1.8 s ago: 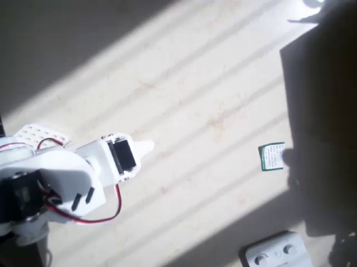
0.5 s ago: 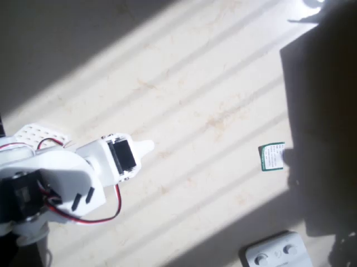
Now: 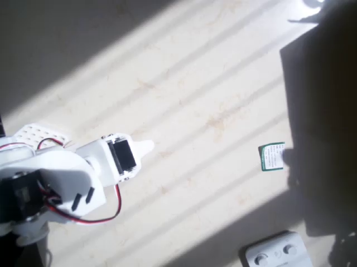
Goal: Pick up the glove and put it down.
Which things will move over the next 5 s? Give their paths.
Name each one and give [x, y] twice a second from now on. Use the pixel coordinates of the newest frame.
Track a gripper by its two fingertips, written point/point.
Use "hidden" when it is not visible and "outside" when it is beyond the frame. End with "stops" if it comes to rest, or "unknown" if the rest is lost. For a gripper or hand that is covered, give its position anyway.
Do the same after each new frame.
gripper: [148, 146]/[148, 146] [178, 148]/[178, 148] [209, 126]/[209, 126] outside outside outside outside outside outside outside outside

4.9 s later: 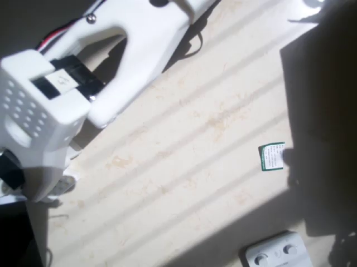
white work glove: hidden hidden hidden [321, 181] [295, 179] stops
gripper: outside outside [332, 161]/[335, 161] [298, 217]/[301, 217] [276, 203]/[278, 203] [280, 205]/[302, 207] [303, 194]/[341, 192] [287, 109]/[320, 94] [282, 103]/[299, 94] [290, 100]/[290, 100] [289, 100]/[290, 100]

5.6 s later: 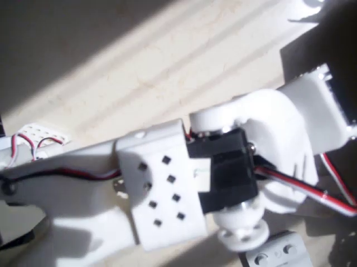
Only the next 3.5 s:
gripper: [318, 102]/[319, 102] [226, 129]/[226, 129] [186, 136]/[186, 136] [182, 136]/[182, 135] [175, 134]/[175, 134] [164, 136]/[164, 136] [149, 139]/[150, 139] [149, 139]/[150, 139]

